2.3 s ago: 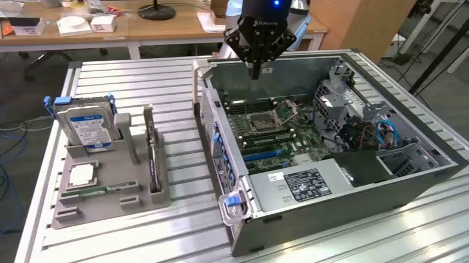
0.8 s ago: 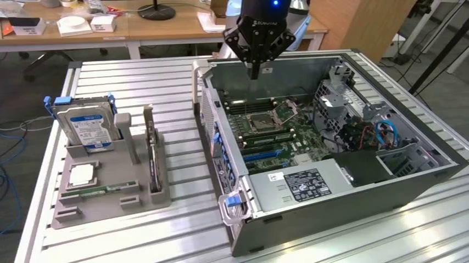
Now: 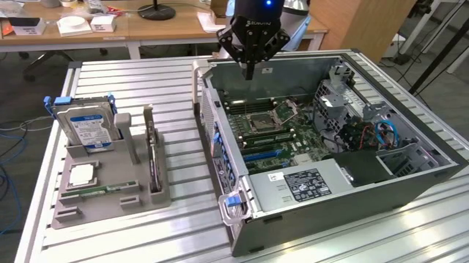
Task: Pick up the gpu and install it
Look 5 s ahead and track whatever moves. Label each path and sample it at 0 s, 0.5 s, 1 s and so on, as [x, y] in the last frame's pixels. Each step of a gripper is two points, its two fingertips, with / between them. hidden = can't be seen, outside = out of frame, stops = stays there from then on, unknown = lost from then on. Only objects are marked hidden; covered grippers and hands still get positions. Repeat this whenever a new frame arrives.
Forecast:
black two-finger gripper: [247, 80]/[251, 80] [243, 80]/[247, 80] [238, 81]/[242, 81] [232, 81]/[236, 81] [225, 82]/[229, 82] [217, 83]/[222, 83] [209, 84]/[213, 84] [201, 85]/[205, 85] [193, 85]/[197, 85] [187, 86]/[192, 86] [182, 86]/[186, 86]

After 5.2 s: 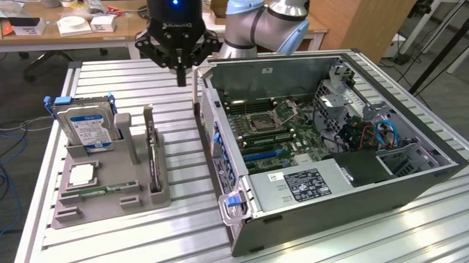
black two-finger gripper: [180, 86]/[184, 86] [171, 87]/[175, 87] [162, 88]/[166, 88] [153, 89]/[158, 89] [144, 91]/[149, 91] [142, 91]/[149, 91] [140, 91]/[150, 91] [138, 91]/[151, 91] [135, 91]/[153, 90] [128, 91]/[159, 89] [127, 91]/[159, 89]

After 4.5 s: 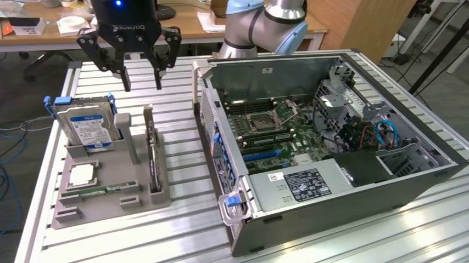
black two-finger gripper: [128, 91]/[159, 89] [127, 91]/[159, 89] [127, 91]/[160, 89] [127, 92]/[160, 90] [127, 94]/[160, 92] [127, 96]/[161, 95] [128, 99]/[161, 96] [128, 101]/[161, 98] [129, 103]/[162, 100] [129, 105]/[162, 103] [130, 108]/[162, 106]

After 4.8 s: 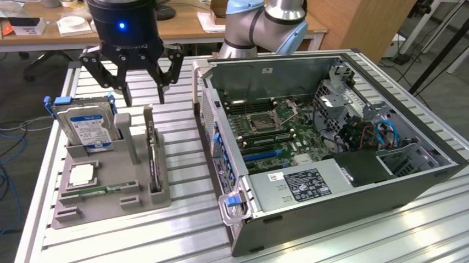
black two-finger gripper: [130, 106]/[162, 104] [130, 111]/[163, 109] [131, 116]/[163, 114] [131, 118]/[164, 116] [132, 119]/[164, 117] [132, 120]/[164, 118] [132, 121]/[164, 119] [133, 124]/[164, 121] [134, 128]/[165, 125] [135, 130]/[165, 128] [136, 134]/[166, 131]

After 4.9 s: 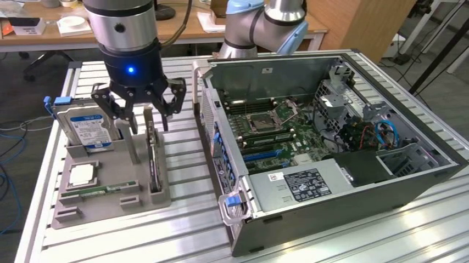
black two-finger gripper: [136, 134]/[166, 131] [136, 136]/[166, 133] [137, 140]/[167, 137] [138, 143]/[167, 140] [138, 145]/[167, 142] [138, 146]/[167, 143] [138, 147]/[168, 144] [139, 148]/[168, 146] [139, 151]/[168, 148] [139, 153]/[167, 150] [139, 155]/[167, 152]

